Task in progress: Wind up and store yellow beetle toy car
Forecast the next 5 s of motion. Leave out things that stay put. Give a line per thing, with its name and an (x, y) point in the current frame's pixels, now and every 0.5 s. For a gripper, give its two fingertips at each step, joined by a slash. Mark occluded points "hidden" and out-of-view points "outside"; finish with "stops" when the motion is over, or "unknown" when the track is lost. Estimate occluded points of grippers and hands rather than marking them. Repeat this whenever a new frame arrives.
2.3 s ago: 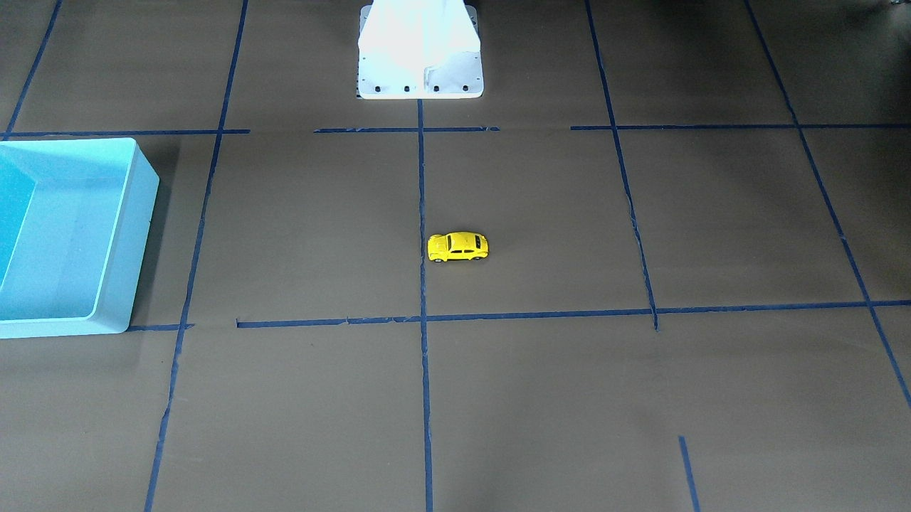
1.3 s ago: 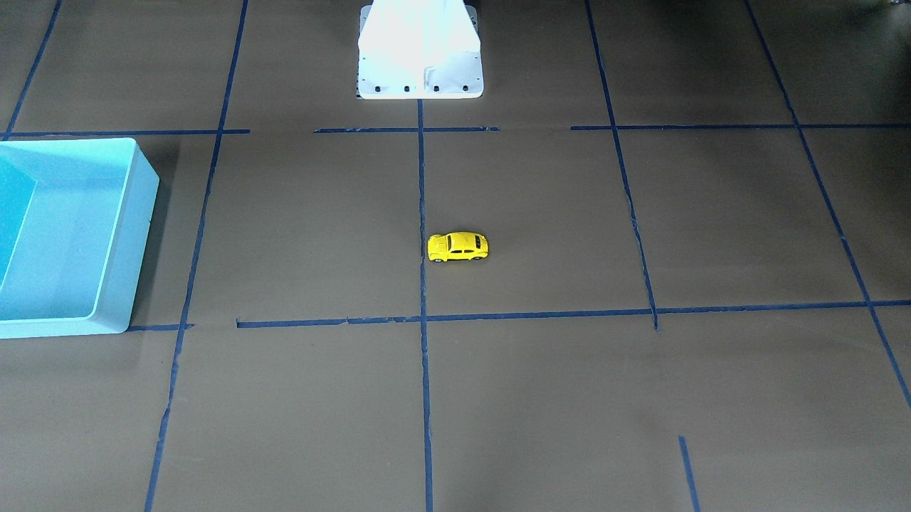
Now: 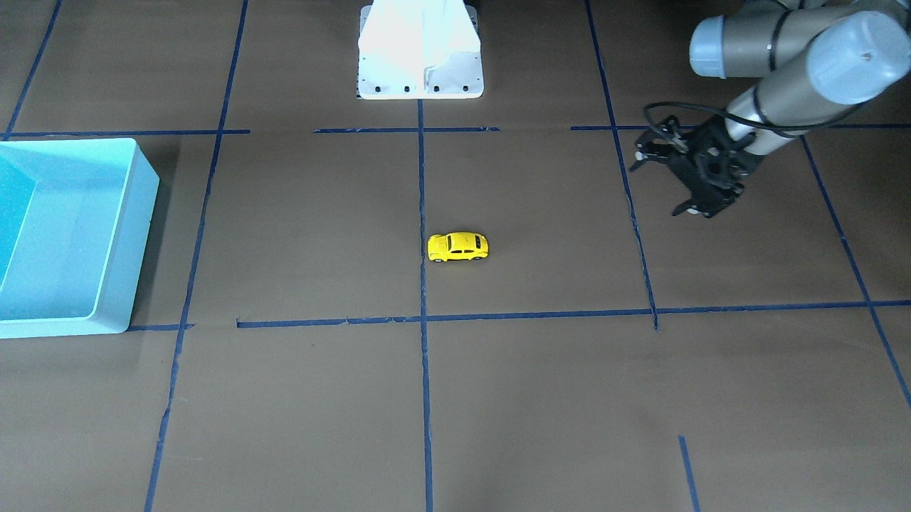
robot's left gripper: (674, 211)/(634, 171) (536, 190)/(511, 148) (484, 175)/(465, 134) (458, 190)/(449, 148) (416, 217)/(423, 173) (413, 236)/(419, 191) (439, 250)/(442, 206) (444, 256)/(446, 214) (441, 263)/(444, 221) (443, 264)/(445, 228) (439, 259)/(441, 236)

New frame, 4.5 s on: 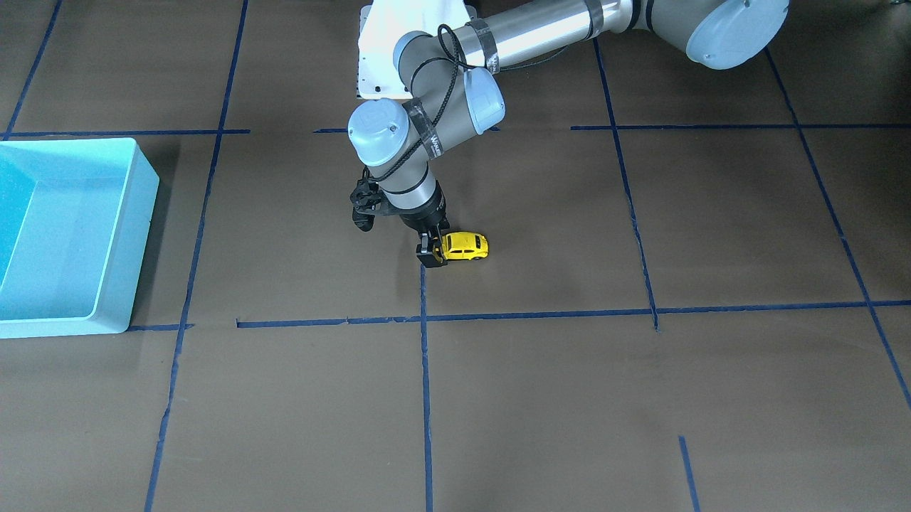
yellow beetle toy car: (458, 247) (451, 247) (431, 247) (416, 247) (411, 246) (414, 247) (420, 248) (427, 249) (436, 250) (449, 247) (463, 245)
robot's left gripper: (443, 264)/(445, 228) (439, 259)/(441, 236) (412, 259)/(414, 235) (396, 260)/(398, 236) (397, 256)/(398, 232) (401, 258)/(403, 234) (404, 260)/(405, 236) (411, 261)/(412, 237) (421, 261)/(422, 238) (434, 260)/(435, 236) (447, 259)/(447, 235)

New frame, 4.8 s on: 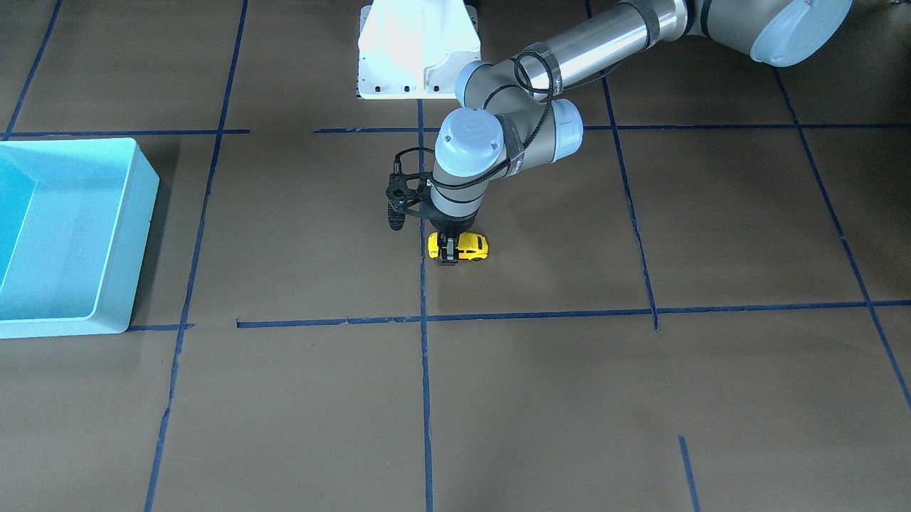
yellow beetle toy car: (458, 246) (471, 242) (478, 239) (471, 238) (326, 241) (251, 243) (211, 244) (185, 245) stops
robot's left gripper: (443, 259)/(443, 235) (456, 256)/(456, 233) (468, 252)/(468, 229) (471, 256)/(471, 220) (471, 258)/(471, 216) (475, 262)/(474, 219) (500, 279)/(494, 234) (566, 299)/(549, 252) (698, 310)/(663, 268) (864, 294)/(812, 263) outside

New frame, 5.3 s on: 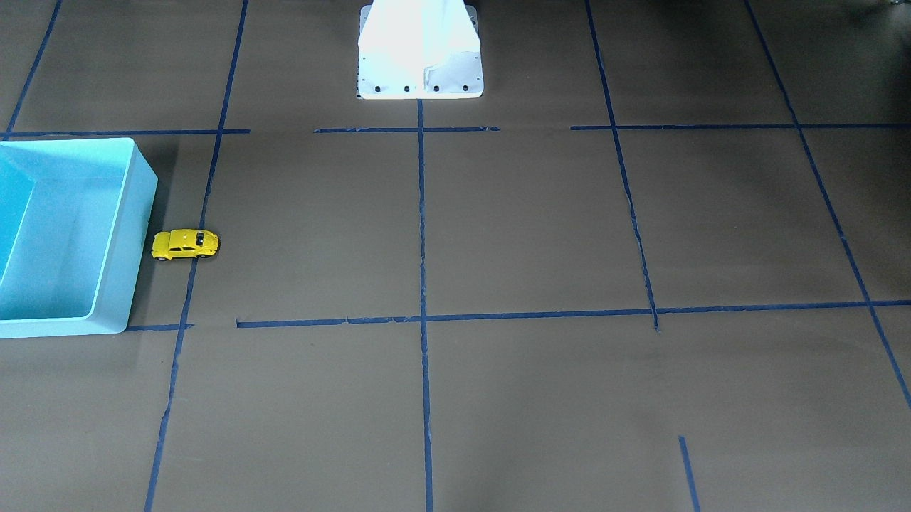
yellow beetle toy car: (185, 245) (185, 245) (185, 245) (185, 245) (185, 245) (185, 245) (185, 245) (185, 245) (182, 246) (174, 250) (120, 238)
robot's right gripper: outside outside (81, 189)/(17, 232) (150, 170)/(114, 221) (175, 191)/(159, 239) (190, 208)/(181, 253) (194, 212)/(186, 256) (191, 217)/(183, 260) (191, 233)/(187, 254) (179, 237)/(172, 260) (165, 185)/(156, 210)

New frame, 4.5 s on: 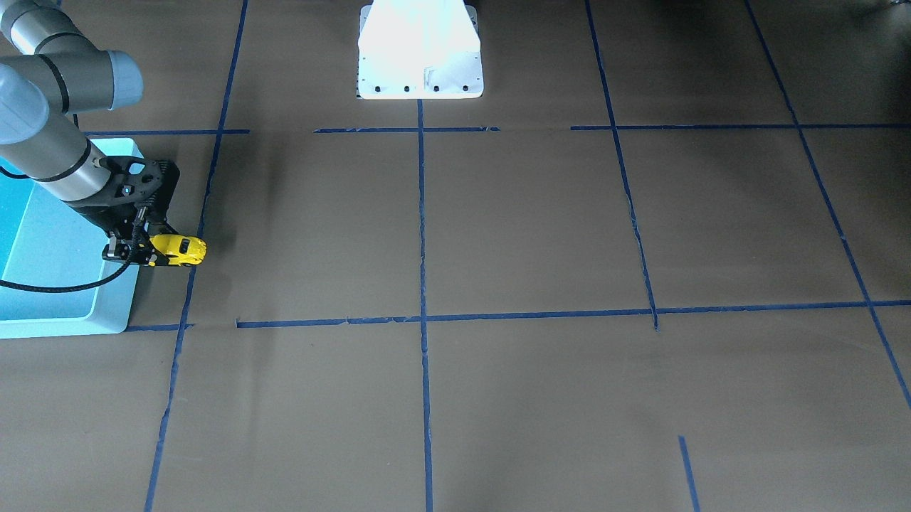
yellow beetle toy car: (174, 250) (120, 238) (67, 225) (31, 222) (38, 234) (56, 234) (75, 234) (87, 233) stops
robot's right gripper: (179, 237)/(172, 260) (165, 185)/(156, 210) (88, 187)/(77, 212) (31, 206)/(20, 232) (45, 229)/(37, 253) (76, 230)/(69, 252) (82, 222)/(76, 244) (91, 212)/(80, 251) (91, 201)/(78, 248) (44, 181)/(14, 234) outside

